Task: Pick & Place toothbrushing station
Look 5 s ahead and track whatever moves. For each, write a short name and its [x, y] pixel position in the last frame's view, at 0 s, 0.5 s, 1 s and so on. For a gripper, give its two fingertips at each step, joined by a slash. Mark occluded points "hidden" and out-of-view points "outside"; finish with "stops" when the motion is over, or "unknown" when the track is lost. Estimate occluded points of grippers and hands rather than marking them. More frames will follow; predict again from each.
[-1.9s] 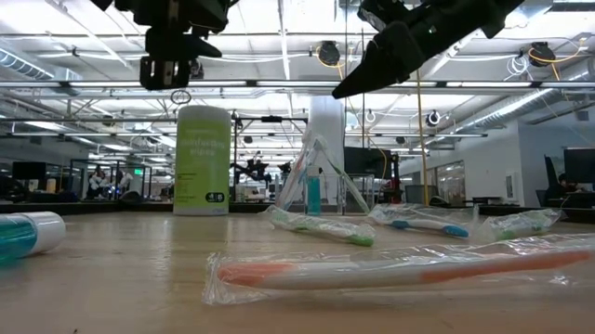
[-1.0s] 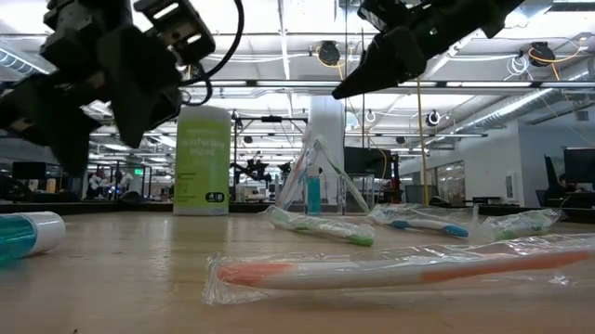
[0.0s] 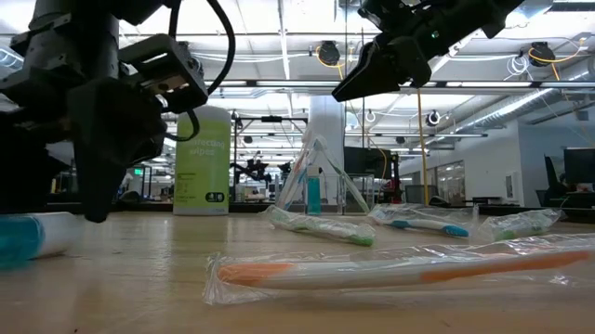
teal bottle with white cap: [26, 237] [21, 237] [53, 234] [176, 213] [300, 160] [319, 128] [329, 142] [329, 159] [321, 174] [326, 187] [330, 191]
robot's left gripper: [23, 245]/[89, 221] [20, 241]/[53, 227] [55, 236]/[78, 225] [213, 212]/[225, 201] [320, 133]/[324, 123] [303, 107]/[309, 104] [326, 131]/[332, 129] [324, 133]/[331, 131] [316, 153]/[323, 152] [314, 158]/[325, 156] [316, 109]/[328, 103]
robot's right gripper: [337, 98]/[335, 95] [337, 98]/[335, 95] [337, 98]/[335, 95] [378, 109]/[376, 105] [390, 115]/[388, 115] [389, 105]/[388, 105] [386, 99]/[385, 100] [387, 99]/[385, 100] [386, 99]/[385, 100] [386, 99]/[385, 99] [379, 82]/[378, 82]

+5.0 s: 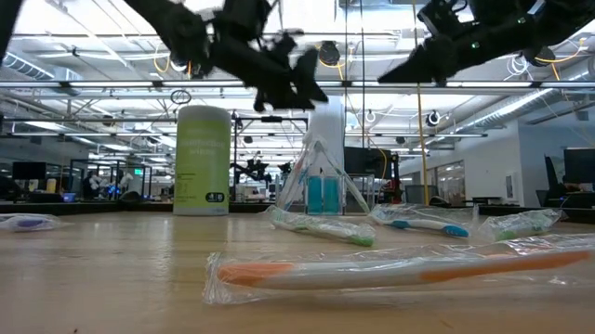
wrapped green toothbrush: [521, 225] [521, 225] [521, 225] [519, 224] [516, 223] [514, 223] [496, 213] [475, 201] [380, 127] [371, 110] [366, 147]
robot's left gripper: [315, 104]/[327, 98] [284, 87]/[293, 79] [285, 85]/[292, 79] [285, 85]/[292, 79] [286, 84]/[293, 78] [289, 79]/[295, 74] [289, 78]/[296, 73] [290, 78]/[296, 72] [290, 77]/[297, 72] [293, 73]/[300, 67] [292, 74]/[300, 66]
robot's right gripper: [377, 78]/[377, 78] [376, 61]/[376, 68] [423, 123]/[418, 134] [499, 169]/[508, 182] [523, 186]/[543, 196] [538, 240]/[561, 250] [539, 247]/[543, 249] [454, 174]/[454, 175] [384, 87]/[384, 87] [383, 85]/[383, 85] [372, 128]/[372, 128]

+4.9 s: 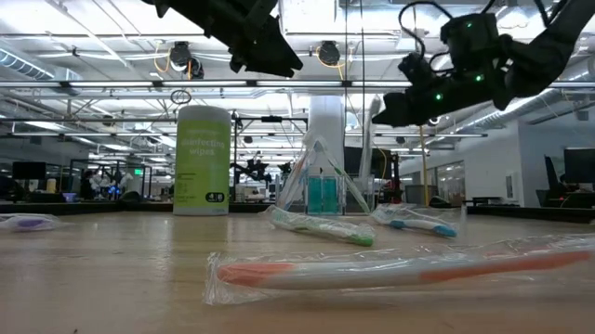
wrapped green toothbrush: [367, 144] [363, 158] [346, 168] stops
wrapped purple toothbrush: [24, 223] [24, 223] [24, 223] [24, 223] [15, 222] [18, 220] [164, 180] [306, 82] [295, 132] [293, 149] [287, 156]
robot's left gripper: [292, 73]/[300, 66] [272, 101]/[280, 94] [130, 151]/[138, 143] outside outside outside [186, 175]/[186, 174] [299, 38]/[300, 37] [299, 109]/[299, 109] [296, 125]/[297, 125] [291, 139]/[292, 139]
robot's right gripper: [373, 121]/[373, 121] [366, 138]/[367, 138] [364, 143]/[370, 139] [365, 149]/[372, 143] stops

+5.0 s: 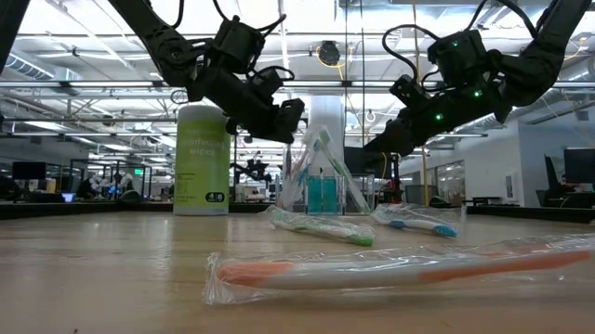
wrapped purple toothbrush: [287, 156] [287, 160] [290, 163] [296, 167] stops
robot's left gripper: [291, 139]/[292, 139] [285, 144]/[293, 144] [287, 143]/[296, 142] [293, 108]/[301, 107] [296, 112]/[303, 111] [302, 112]/[308, 110] [302, 112]/[309, 109] [302, 112]/[309, 110] [301, 113]/[307, 113] [300, 115]/[306, 115] [304, 108]/[310, 108]
robot's right gripper: [365, 148]/[371, 143] [365, 148]/[371, 143] [365, 148]/[371, 143] [365, 149]/[372, 144] [361, 134]/[368, 132] [364, 67]/[363, 70] [481, 35]/[458, 73] outside outside [578, 84]/outside outside

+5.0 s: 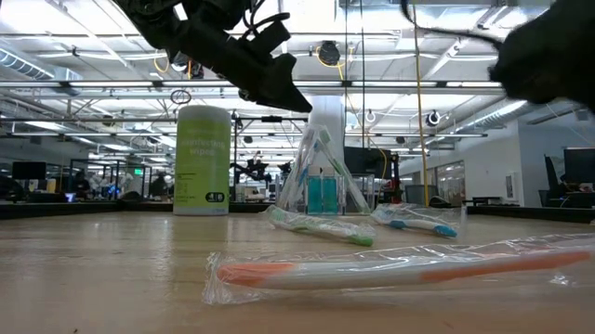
teal bottle with white cap: hidden hidden hidden [544, 146] [417, 120] [351, 127] [316, 141] [314, 151] [316, 158] [314, 169] [315, 179]
robot's left gripper: [304, 108]/[310, 108] [304, 107]/[310, 107] [303, 110]/[309, 110] [299, 117]/[306, 116] [294, 127]/[301, 124] stops
robot's right gripper: outside outside outside [524, 169]/[528, 177] [385, 100]/[387, 103] [330, 103]/[333, 104] [301, 125]/[306, 125] [305, 130]/[311, 129] [305, 143]/[311, 143] [302, 152]/[308, 152] [304, 158]/[313, 158]

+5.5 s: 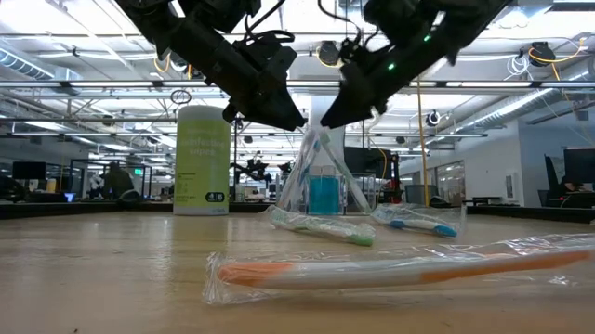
wrapped blue toothbrush: [417, 222] [417, 222] [417, 222] [417, 222] [417, 222] [418, 222] [419, 221] [396, 189] [376, 161] [358, 136] [347, 122]
robot's right gripper: [323, 124]/[330, 126] [356, 137]/[362, 142] [393, 180]/[404, 187] [390, 187]/[402, 196] [385, 198]/[397, 209] [380, 215]/[392, 224] [388, 221]/[391, 223] [362, 179]/[362, 179] [349, 74]/[349, 74] [339, 98]/[339, 98] [342, 117]/[342, 117]

